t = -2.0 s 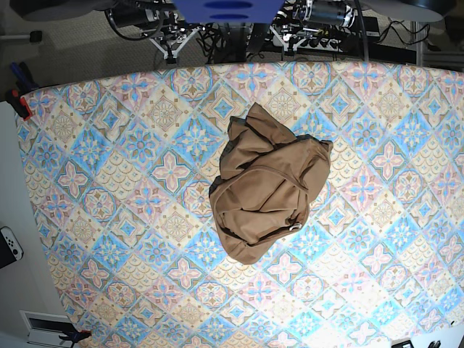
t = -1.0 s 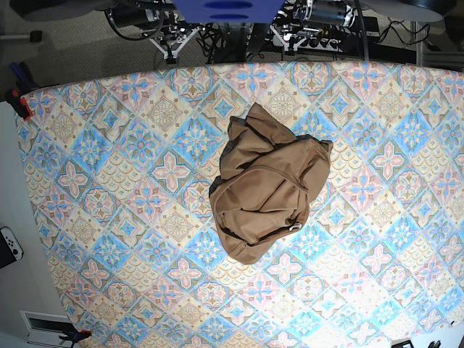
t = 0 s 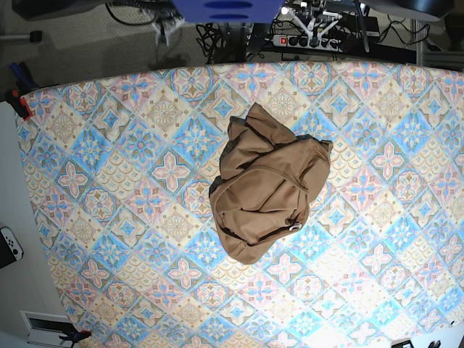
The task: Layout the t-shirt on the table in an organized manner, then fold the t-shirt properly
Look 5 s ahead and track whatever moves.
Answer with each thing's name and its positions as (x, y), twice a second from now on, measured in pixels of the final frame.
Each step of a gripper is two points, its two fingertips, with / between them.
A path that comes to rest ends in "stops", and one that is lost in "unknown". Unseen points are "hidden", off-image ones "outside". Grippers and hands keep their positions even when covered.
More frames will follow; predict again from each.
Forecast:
robot's left gripper: (306, 26)/(306, 26) (327, 27)/(327, 27) (329, 39)/(329, 39) (336, 54)/(336, 54) (350, 100)/(350, 100) (349, 156)/(349, 156) (345, 194)/(329, 190) (331, 197)/(318, 186) (323, 203)/(315, 188) (319, 185)/(311, 170) (298, 171)/(297, 170)
robot's right gripper: (171, 16)/(171, 16) (152, 13)/(152, 13) (142, 18)/(142, 18) (124, 34)/(123, 34) (118, 65)/(117, 65) (131, 71)/(126, 71) (144, 81)/(127, 81) (143, 89)/(127, 89) stops

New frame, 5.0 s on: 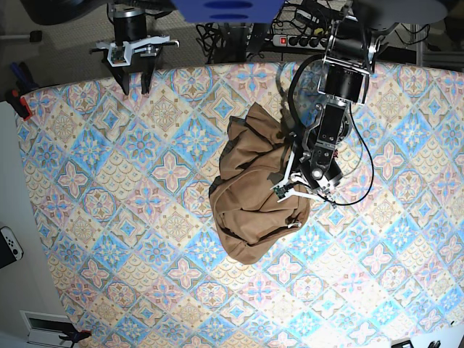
brown t-shirt: (266, 185) (262, 185) (262, 185) (262, 185) (260, 185) (261, 193) (316, 192) (334, 182) stops
robot's left gripper: (298, 171)/(297, 170) (308, 221)/(308, 220) (337, 199)/(333, 195) (349, 185)/(335, 175) (314, 175)/(301, 167) (296, 196)/(295, 195) (406, 218)/(405, 218) (402, 144)/(401, 144) (407, 133)/(405, 133) (402, 131)/(401, 131) (402, 131)/(400, 131)
robot's right gripper: (143, 88)/(127, 88) (143, 101)/(126, 101) (167, 106)/(150, 107) (169, 98)/(153, 98) (169, 97)/(154, 98) (169, 98)/(154, 98) (185, 94)/(169, 96) (236, 96)/(220, 102) (248, 126)/(234, 134) (242, 133)/(229, 141) (255, 116)/(243, 124)

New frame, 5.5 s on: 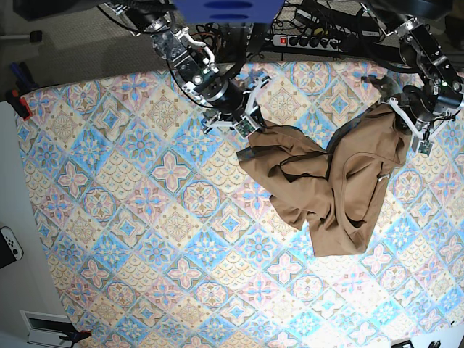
brown t-shirt: (336, 179) (308, 179) (273, 186) (254, 199) (271, 194) (284, 170) (279, 187) (284, 189) (281, 189) stops
robot's left gripper: (402, 132)/(401, 131) (385, 135)/(384, 135) (379, 188)/(378, 187) (374, 240)/(373, 240) (421, 234)/(420, 234) (420, 182)/(419, 182) (425, 192)/(424, 192) (417, 183)/(416, 183) (413, 179)/(412, 179) (413, 179)/(412, 179) (398, 183)/(397, 183)
robot's right gripper: (250, 120)/(249, 121) (179, 143)/(178, 144) (113, 156)/(112, 156) (83, 149)/(82, 149) (65, 184)/(64, 184) (109, 174)/(107, 174) (106, 236)/(105, 236) (158, 227)/(136, 230) (169, 177)/(148, 181) (168, 164)/(148, 167) (164, 204)/(144, 207)

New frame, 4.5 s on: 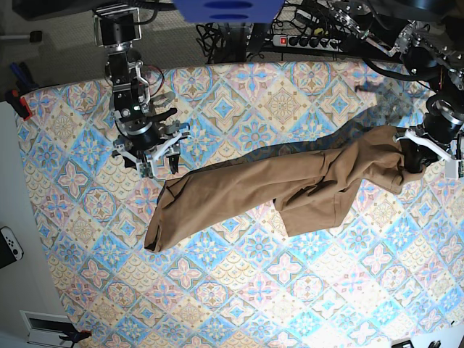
brown t-shirt: (280, 189) (278, 187) (278, 187) (276, 187) (273, 180) (253, 200) (233, 209) (232, 207) stops
robot's left gripper: (413, 179)/(412, 179) (398, 183)/(397, 183) (395, 184)/(394, 184) (395, 183)/(394, 183) (395, 179)/(394, 179) (398, 267)/(397, 267) (354, 238)/(353, 238) (353, 231)/(352, 231) (352, 226)/(351, 226) stops
robot's right gripper: (168, 164)/(148, 167) (164, 204)/(144, 207) (168, 188)/(163, 189) (167, 194)/(167, 194) (127, 171)/(126, 171) (105, 190)/(104, 190) (123, 201)/(122, 201) (143, 201)/(119, 203) (139, 174)/(116, 172) (154, 169)/(132, 169) (167, 158)/(145, 159)

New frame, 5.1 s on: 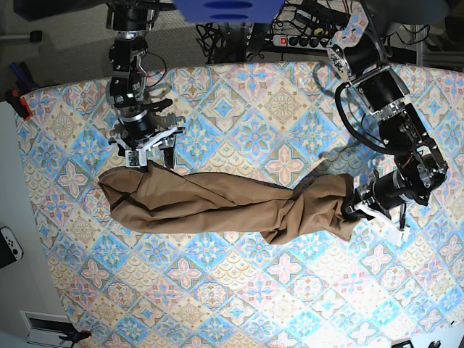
brown t-shirt: (229, 205) (229, 205) (231, 203) (246, 191) (246, 191) (246, 191) (246, 191) (246, 191) (247, 190) (246, 178) (243, 164)
robot's left gripper: (351, 220)/(350, 220) (351, 218)/(350, 218) (349, 202)/(348, 203) (359, 173)/(358, 173) (358, 166)/(357, 166) (358, 166)/(357, 166) (358, 167)/(357, 167) (358, 167)/(357, 167) (358, 166)/(357, 166) (348, 143)/(347, 143) (341, 118)/(340, 118)
robot's right gripper: (166, 159)/(145, 160) (156, 159)/(154, 159) (126, 179)/(126, 179) (113, 166)/(112, 166) (125, 176)/(102, 176) (151, 158)/(130, 161) (153, 177)/(132, 178) (158, 164)/(138, 165) (152, 168)/(151, 168) (113, 170)/(111, 170) (109, 157)/(107, 157)

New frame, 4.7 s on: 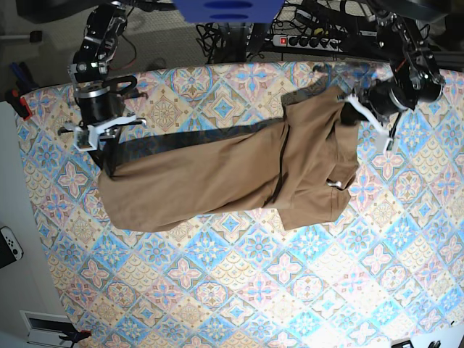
brown t-shirt: (244, 169) (243, 161) (239, 161) (225, 182) (194, 197) (200, 187) (213, 191) (229, 199) (241, 209) (240, 213) (240, 213)
robot's left gripper: (346, 130)/(345, 130) (340, 115)/(339, 115) (342, 120)/(341, 120) (336, 194)/(335, 194) (341, 229)/(340, 228) (406, 242)/(405, 242) (438, 256)/(438, 256) (370, 244)/(369, 245) (368, 246)/(367, 246) (365, 233)/(352, 235) (380, 238)/(360, 239)
robot's right gripper: (109, 165)/(108, 165) (110, 154)/(108, 154) (102, 153)/(101, 153) (97, 171)/(96, 171) (39, 227)/(37, 226) (4, 201)/(2, 201) outside (74, 261)/(72, 260) (130, 271)/(129, 271) (148, 287)/(119, 287) (138, 268)/(107, 266)

